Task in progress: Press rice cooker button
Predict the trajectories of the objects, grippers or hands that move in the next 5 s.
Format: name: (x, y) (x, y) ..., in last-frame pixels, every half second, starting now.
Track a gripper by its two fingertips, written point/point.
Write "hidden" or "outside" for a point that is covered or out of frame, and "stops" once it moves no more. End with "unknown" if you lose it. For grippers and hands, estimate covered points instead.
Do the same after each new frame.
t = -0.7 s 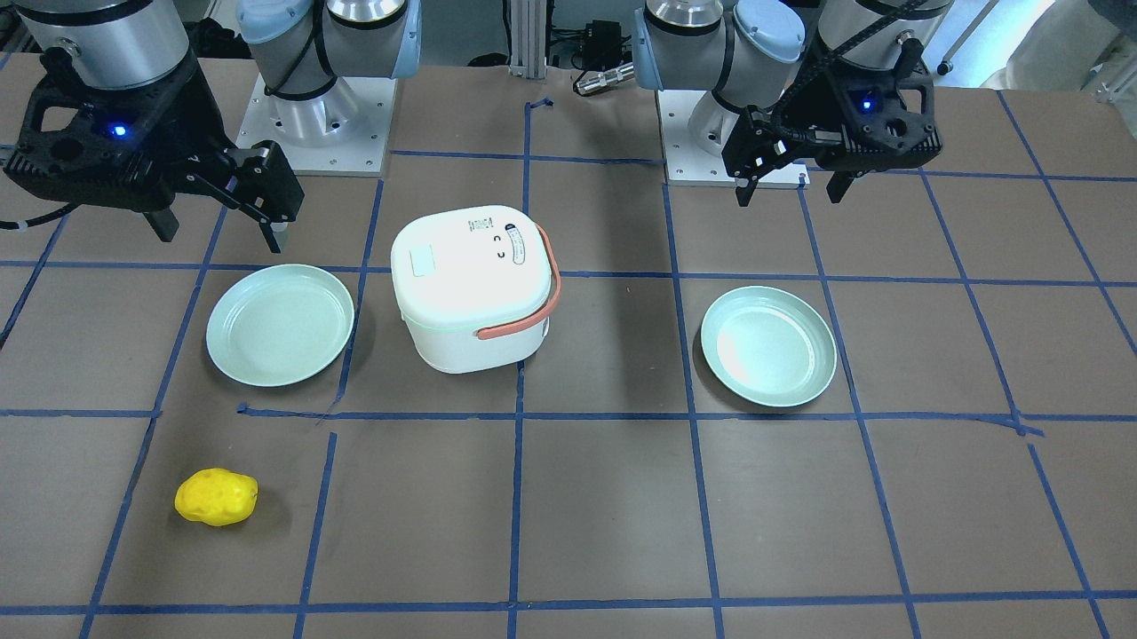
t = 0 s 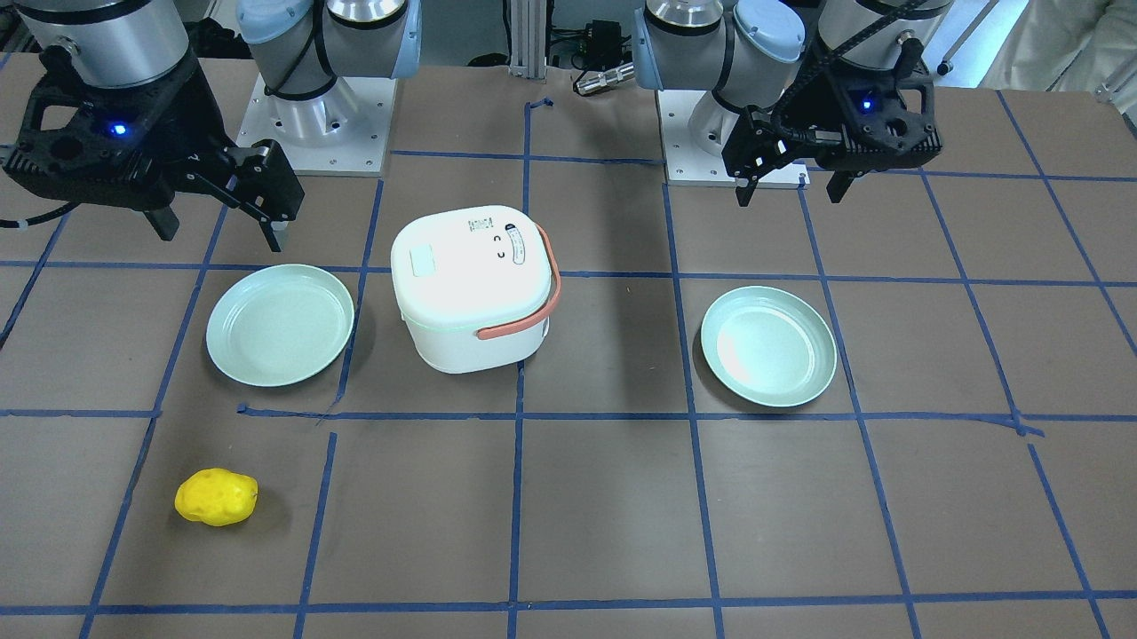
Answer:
white rice cooker lid: (471, 261) (471, 261) (471, 261) (471, 261) (471, 261) (471, 261) (489, 244) (515, 221) (535, 202) stops
robot's right gripper: (275, 245)/(176, 233) (275, 245)/(175, 232) (273, 244)/(173, 231) (304, 242)/(239, 235) (374, 234)/(369, 234) (411, 258)/(406, 258) (415, 265)/(408, 265) (406, 257)/(351, 256) (288, 240)/(191, 233) (251, 236)/(151, 228) (254, 235)/(154, 227)

